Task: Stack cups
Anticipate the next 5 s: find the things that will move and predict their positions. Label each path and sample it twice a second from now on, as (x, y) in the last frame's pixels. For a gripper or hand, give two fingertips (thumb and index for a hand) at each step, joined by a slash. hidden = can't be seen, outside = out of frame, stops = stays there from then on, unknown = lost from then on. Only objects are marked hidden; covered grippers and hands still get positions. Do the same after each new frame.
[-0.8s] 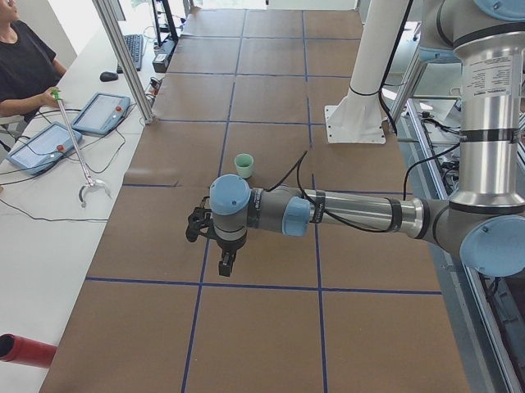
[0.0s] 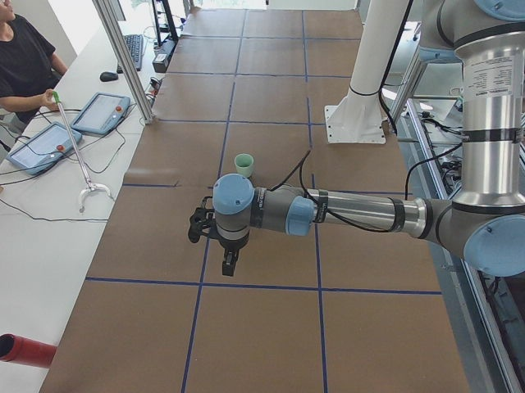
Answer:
light green cup: hidden hidden (235, 210) (235, 210) (235, 210) (233, 203) (229, 183) (226, 162) (229, 153) (237, 150) (240, 151)
robot gripper: (227, 276)/(229, 271) (226, 255)/(228, 251) (226, 236)/(227, 232) (228, 233)/(228, 228) (229, 230)/(228, 224) (230, 221)/(229, 214) (229, 198)/(228, 192) (228, 175)/(227, 170) (232, 163)/(232, 159) (240, 159)/(239, 155) (243, 159)/(242, 155)
hand on the left: (53, 94)/(57, 93) (52, 84)/(56, 86) (52, 75)/(56, 78) (62, 67)/(68, 70) (73, 60)/(79, 62) (80, 55)/(87, 57) stops

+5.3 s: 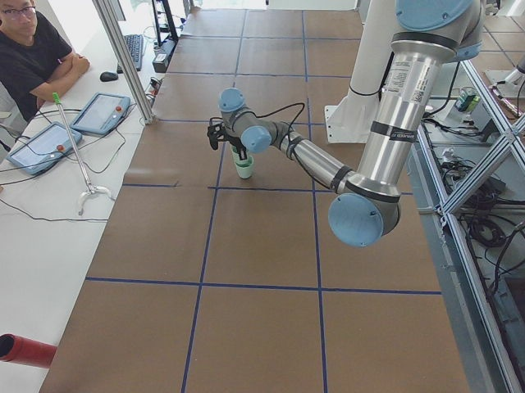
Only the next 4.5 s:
robot gripper: (244, 160)/(243, 156) (240, 178)/(239, 173) (235, 195)/(236, 191) (231, 212)/(232, 208) (222, 262)/(223, 256) (216, 294)/(218, 287) (217, 293)/(218, 286) stops

